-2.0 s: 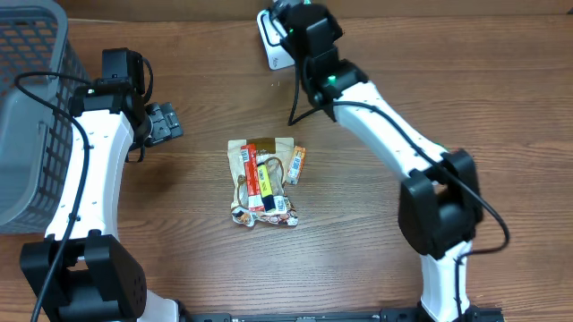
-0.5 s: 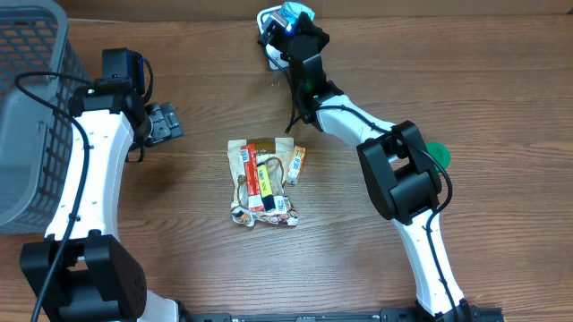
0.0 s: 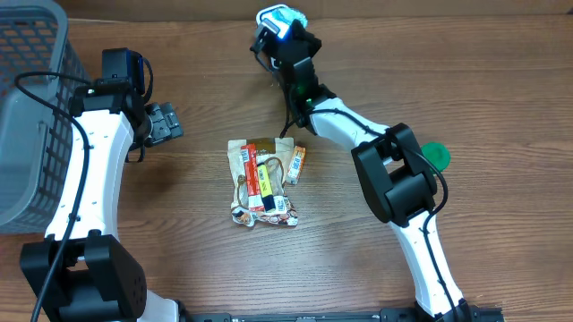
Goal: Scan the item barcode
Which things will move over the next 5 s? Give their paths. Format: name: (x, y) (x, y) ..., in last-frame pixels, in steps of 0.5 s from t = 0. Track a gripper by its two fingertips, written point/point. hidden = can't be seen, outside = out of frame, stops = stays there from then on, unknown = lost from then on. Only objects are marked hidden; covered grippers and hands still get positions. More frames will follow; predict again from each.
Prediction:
teal packet: (287, 20) (284, 25) (283, 24) (295, 20) (308, 70) (334, 106) (361, 143) (372, 157) (379, 166) (391, 173) (404, 172)
robot's right gripper: (296, 26)/(296, 26) (287, 41)/(287, 41) (290, 29)/(290, 29) (303, 14)/(303, 14) (341, 98)/(341, 97) (375, 147)/(375, 147) (370, 135)/(393, 128) (356, 117)/(363, 119) (354, 148)/(362, 150) (367, 171)/(375, 172) (382, 173)/(392, 172)

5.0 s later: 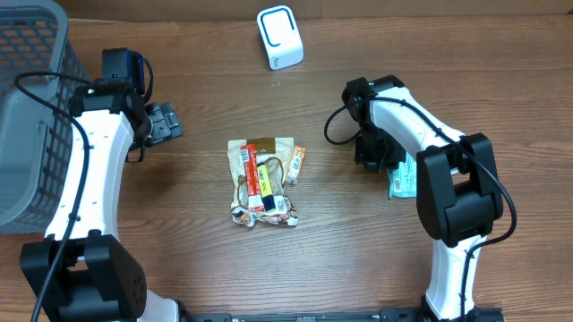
teal packet: (404, 172) (410, 171) (408, 171) (408, 171) (408, 171) (410, 171) (416, 171) stops
robot's right gripper: (382, 173)/(392, 172) (397, 172)/(405, 171) (387, 169)/(397, 169) (388, 170)/(399, 170) (385, 166)/(387, 166) (390, 175)/(391, 175) (400, 173)/(402, 173) (401, 176)/(402, 176) (406, 169)/(409, 169) (410, 175)/(413, 175) (408, 179)/(411, 179)

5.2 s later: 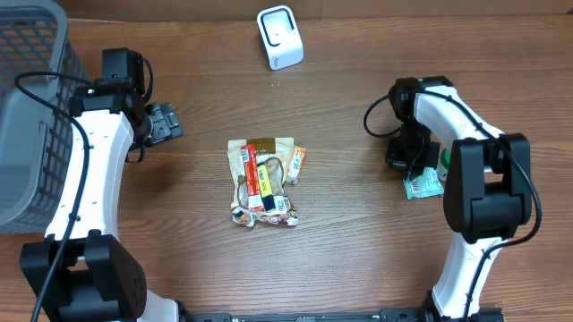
small orange packet: (295, 165) (295, 165) (295, 165) (295, 165) (295, 165) (313, 165) (336, 166) (346, 169) (337, 167) stops
robot's right gripper: (408, 179)/(410, 180) (402, 166)/(406, 167) (316, 142)/(344, 151) (278, 160)/(308, 165) (284, 160)/(306, 164) (290, 162)/(301, 164) (328, 164)/(331, 164) (338, 164)/(349, 164) (319, 161)/(358, 162) (330, 149)/(370, 158) (346, 149)/(356, 151)

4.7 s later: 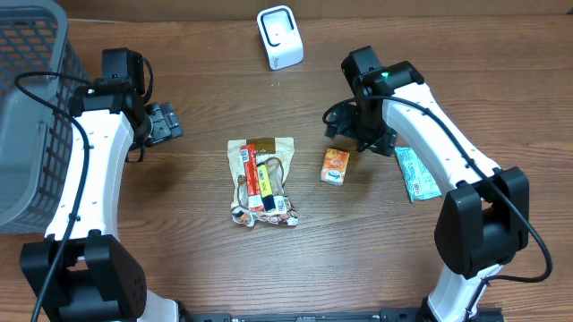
small orange packet: (335, 166) (335, 166) (335, 166) (334, 168) (334, 168) (334, 168) (334, 168) (333, 168) (330, 165) (340, 105) hidden
robot's right gripper: (335, 139)/(371, 150) (345, 157)/(355, 160) (338, 167)/(347, 170) (340, 170)/(343, 171) (338, 165)/(348, 169) (340, 166)/(348, 169) (340, 166)/(348, 169) (341, 170)/(341, 170) (338, 163)/(338, 163) (351, 99)/(351, 99) (385, 0)/(385, 0)

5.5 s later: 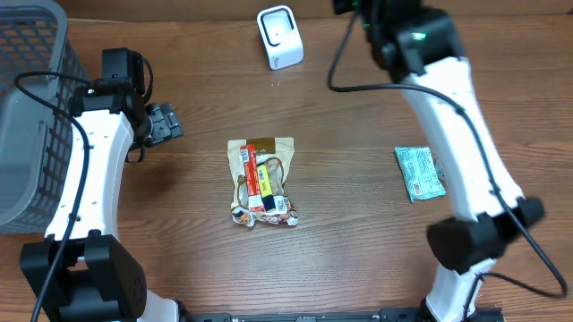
small orange packet: hidden hidden hidden (278, 17) (278, 17) (279, 17) (280, 16) (280, 16) hidden (381, 139) (398, 159)
robot's right gripper: outside outside (288, 3)/(288, 3) (285, 22)/(285, 22) (285, 20)/(285, 20) (286, 25)/(286, 25) (287, 21)/(287, 21) (298, 13)/(298, 13) (359, 92)/(359, 92) (390, 129)/(390, 129) (411, 163)/(411, 163)

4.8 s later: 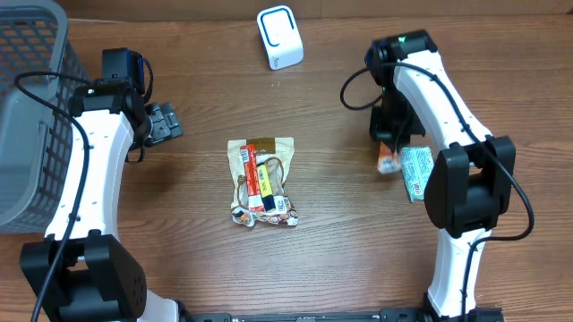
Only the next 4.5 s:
small orange packet: (389, 157) (413, 162) (418, 159) (418, 160) stops
robot's right gripper: (399, 155)/(399, 155) (420, 156)/(420, 156) (424, 153)/(424, 153) (424, 155)/(425, 155) (420, 155)/(428, 154) (380, 139)/(388, 141) (339, 141)/(347, 143) (286, 178)/(295, 177) (269, 190)/(278, 189) (259, 178)/(269, 177)

